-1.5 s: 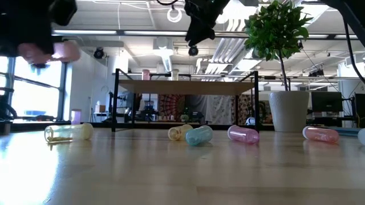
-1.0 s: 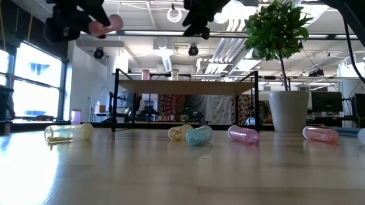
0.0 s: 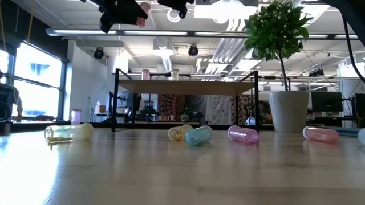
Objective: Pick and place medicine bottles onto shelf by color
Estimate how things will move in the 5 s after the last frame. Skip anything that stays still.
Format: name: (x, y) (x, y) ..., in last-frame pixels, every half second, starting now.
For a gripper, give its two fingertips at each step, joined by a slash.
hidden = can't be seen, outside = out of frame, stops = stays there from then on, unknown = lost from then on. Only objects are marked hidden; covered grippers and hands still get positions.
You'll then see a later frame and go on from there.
pink medicine bottle: (143, 15) (145, 10) (148, 5) (148, 5) (148, 6) (155, 10) (165, 15) (170, 23) (156, 44) (149, 46) (144, 61)
robot's left gripper: (146, 24)/(148, 19) (149, 17)/(151, 13) (151, 12)/(153, 7) (151, 12)/(153, 8) (150, 13)/(153, 9) (149, 16)/(154, 7) (141, 19)/(149, 9) (130, 13)/(137, 4) (127, 14)/(134, 7) stops
robot's right gripper: outside/(158, 0) outside outside/(145, 1) outside/(144, 1) outside/(144, 0) outside/(147, 4) outside/(167, 1) (166, 19)/(167, 23) (153, 35)/(154, 39) (145, 37)/(147, 40) (139, 53)/(142, 54)

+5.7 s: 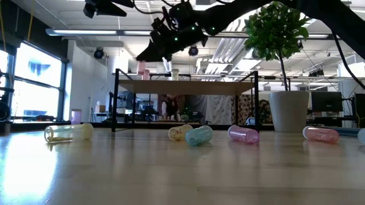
robot's left gripper: (127, 14)/(134, 7) (126, 15)/(134, 8) (126, 15)/(134, 8) (126, 15)/(134, 8) (126, 16)/(133, 9) (126, 16)/(133, 9) (126, 16)/(133, 9) (125, 16)/(133, 10) (125, 17)/(133, 10) (122, 22)/(130, 17) (122, 23)/(129, 18)
robot's right gripper: (137, 58)/(139, 59) (137, 61)/(139, 62) (138, 65)/(140, 66) (139, 66)/(141, 68) (138, 70)/(141, 71) (139, 71)/(142, 72) (138, 65)/(142, 67) (139, 61)/(142, 63) (149, 50)/(152, 52) (147, 65)/(149, 67) (145, 69)/(147, 71)

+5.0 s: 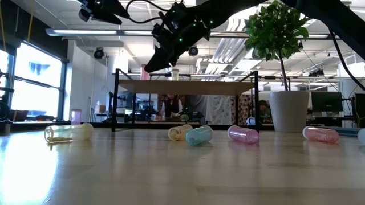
robot's left gripper: (122, 23)/(129, 18) (122, 23)/(129, 18) (121, 25)/(128, 20) (113, 38)/(121, 32) (114, 38)/(121, 32) (112, 40)/(119, 35) (111, 43)/(116, 37) stops
robot's right gripper: (145, 69)/(147, 71) (143, 66)/(145, 68) (146, 67)/(148, 69) (155, 53)/(158, 58) (163, 46)/(168, 53) (180, 59)/(187, 64) (215, 59)/(222, 63) (257, 63)/(260, 64) (341, 49)/(341, 55) outside outside

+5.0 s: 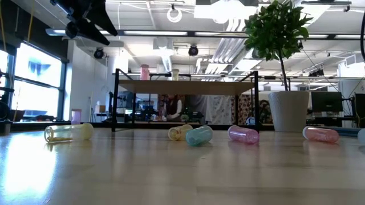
teal medicine bottle: hidden hidden hidden hidden hidden (278, 29) (197, 29) (194, 40) (218, 46) (237, 46) (234, 58)
robot's left gripper: (110, 44)/(118, 36) (110, 44)/(118, 36) (110, 44)/(118, 36) (109, 44)/(118, 36) (109, 44)/(118, 36) (110, 44)/(117, 37) (110, 43)/(117, 37) (111, 44)/(117, 36) (112, 45)/(118, 38) (114, 52)/(122, 46) (114, 52)/(123, 46)
robot's right gripper: outside outside outside outside outside (338, 12)/(343, 38) (185, 12)/(190, 26) (195, 32)/(200, 39) (217, 42)/(220, 45) (231, 43)/(234, 46) (230, 48)/(233, 50)

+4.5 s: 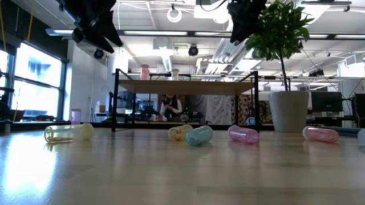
teal medicine bottle: (237, 46) (234, 58) (232, 69) (232, 75) stops
robot's right gripper: (231, 43)/(234, 46) (230, 48)/(233, 50) (231, 65)/(234, 66) (231, 72)/(233, 72) stops

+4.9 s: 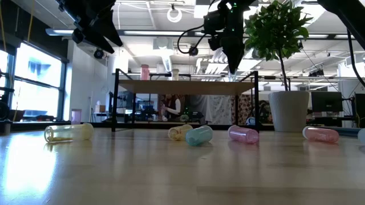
robot's left gripper: (115, 52)/(123, 46) (115, 52)/(123, 46) (115, 52)/(123, 46) (115, 52)/(123, 46) (115, 52)/(123, 46) (115, 52)/(122, 46) (109, 57)/(115, 51) stops
robot's right gripper: (231, 73)/(233, 74) (231, 73)/(232, 74) (231, 73)/(233, 74) (231, 74)/(233, 75) (233, 74)/(235, 74) (221, 50)/(225, 52) (215, 36)/(220, 40) (229, 53)/(235, 57) (240, 74)/(250, 79) (250, 95)/(263, 100) (225, 90)/(240, 99)

